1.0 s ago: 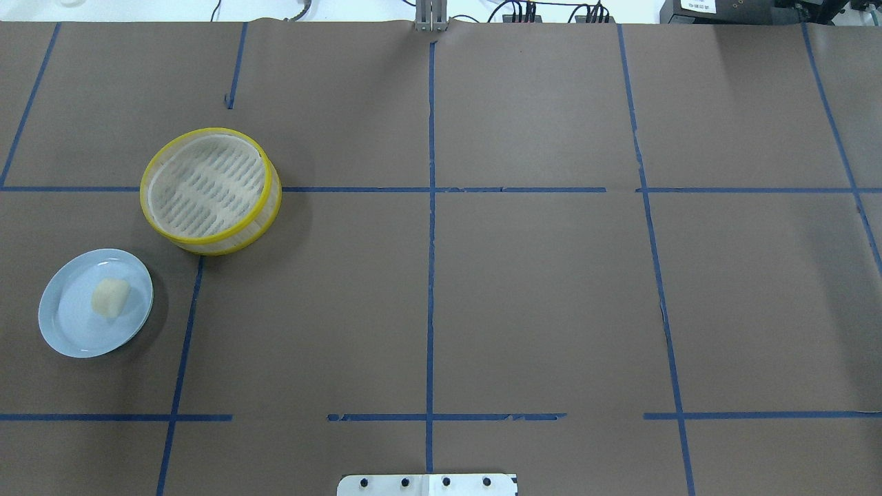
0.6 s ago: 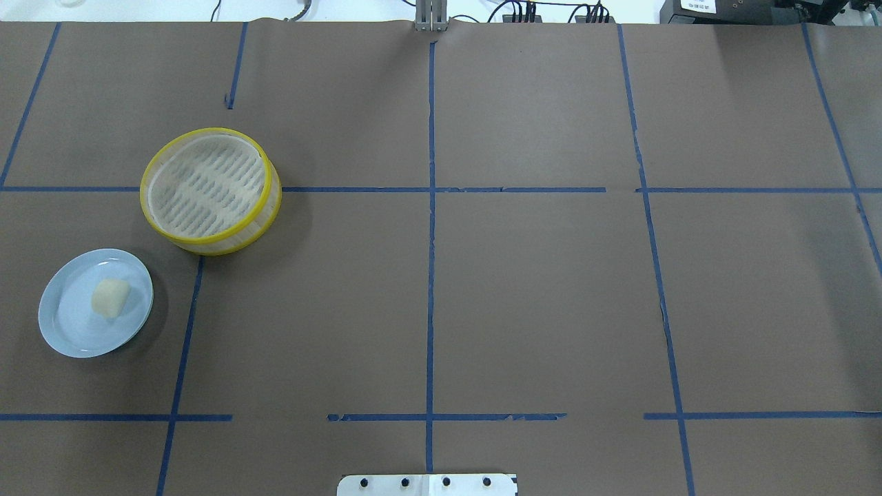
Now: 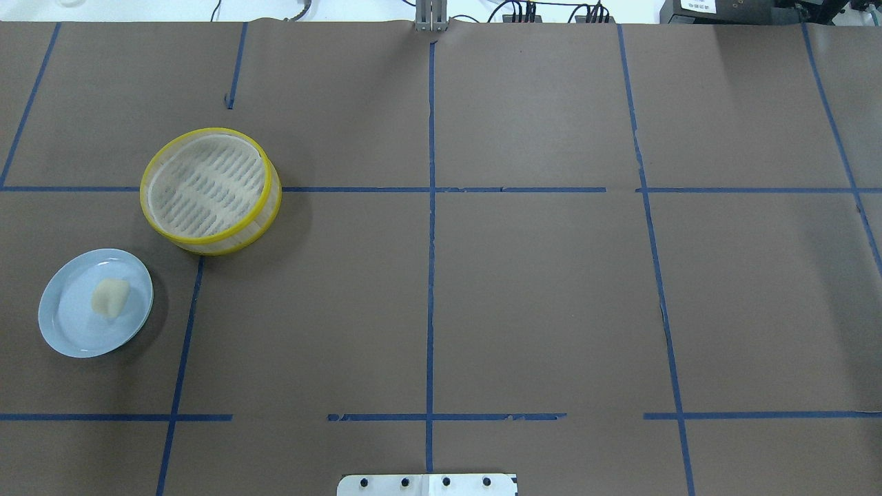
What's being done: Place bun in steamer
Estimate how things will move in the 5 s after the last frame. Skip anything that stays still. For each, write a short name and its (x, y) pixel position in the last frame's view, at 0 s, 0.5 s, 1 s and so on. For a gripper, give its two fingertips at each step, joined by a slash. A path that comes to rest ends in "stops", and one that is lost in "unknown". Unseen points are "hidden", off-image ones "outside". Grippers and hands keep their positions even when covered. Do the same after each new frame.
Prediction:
white bun: (110, 298) (110, 298) (110, 298) (110, 298) (110, 298) (109, 293) (108, 287) (114, 271) (156, 189) (197, 194) (209, 198)
robot's left gripper: outside outside (35, 262)/(86, 264) (73, 298)/(123, 303) (86, 291)/(132, 300) (95, 289)/(135, 297) (105, 293)/(126, 297) (113, 260)/(129, 262) (157, 186)/(173, 186) (196, 190)/(211, 189) (211, 200)/(227, 200)

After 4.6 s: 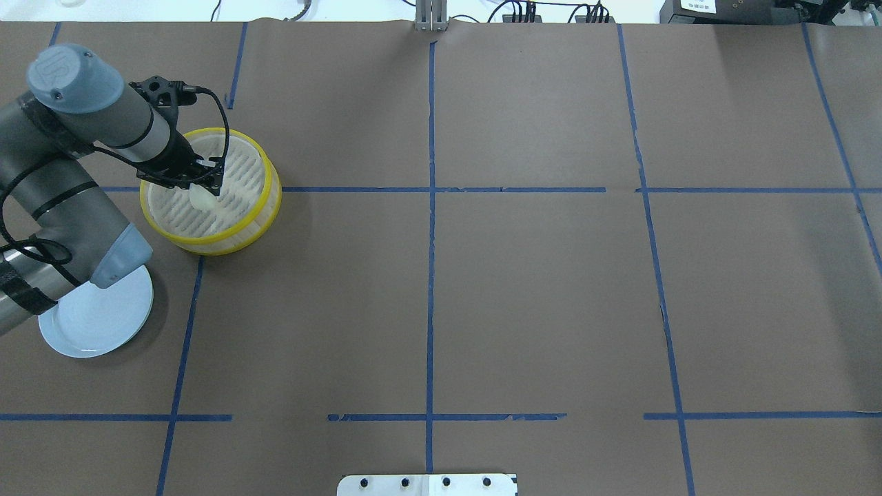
robot's left gripper: (200, 191)/(215, 191) (212, 201)/(228, 201) (207, 201)/(232, 201) (176, 171)/(225, 171) (89, 139)/(143, 143) outside outside outside outside outside outside

